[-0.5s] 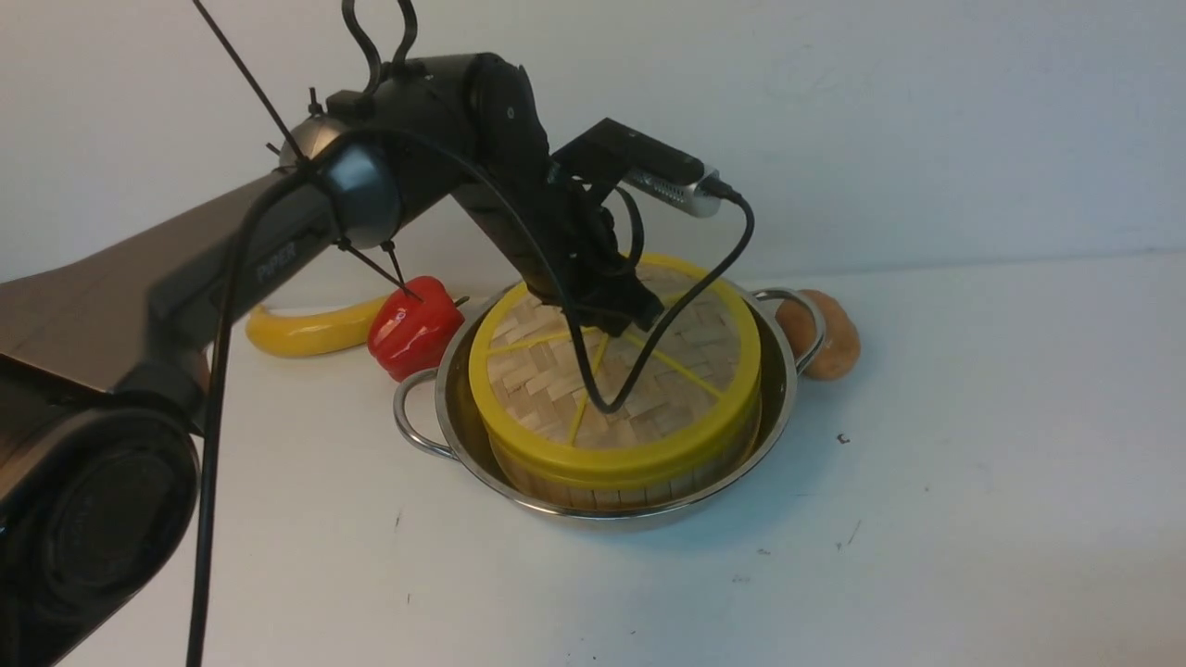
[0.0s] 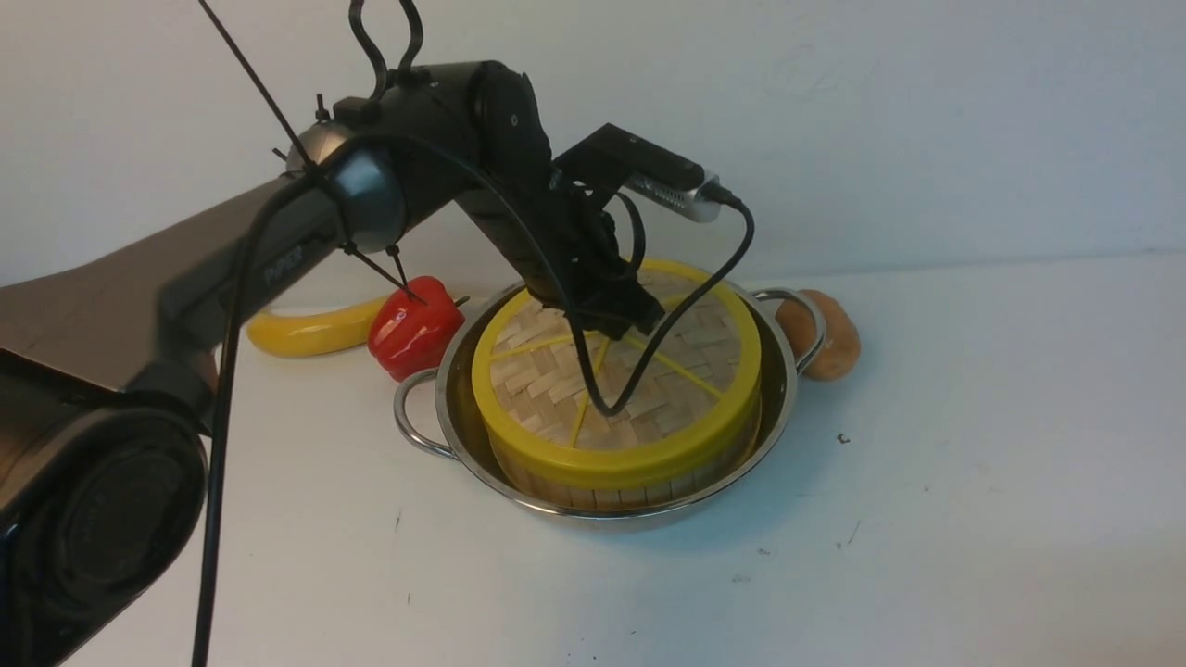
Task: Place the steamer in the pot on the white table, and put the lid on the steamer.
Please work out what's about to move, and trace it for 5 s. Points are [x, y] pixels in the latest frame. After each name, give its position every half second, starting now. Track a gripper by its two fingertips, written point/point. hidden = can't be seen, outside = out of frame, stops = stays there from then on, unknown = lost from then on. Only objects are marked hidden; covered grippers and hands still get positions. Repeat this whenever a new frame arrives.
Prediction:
robot's left gripper: [623, 316]/[638, 324] [563, 194]/[602, 219] [584, 91]/[606, 99] [385, 117]/[413, 126] outside outside outside outside stops

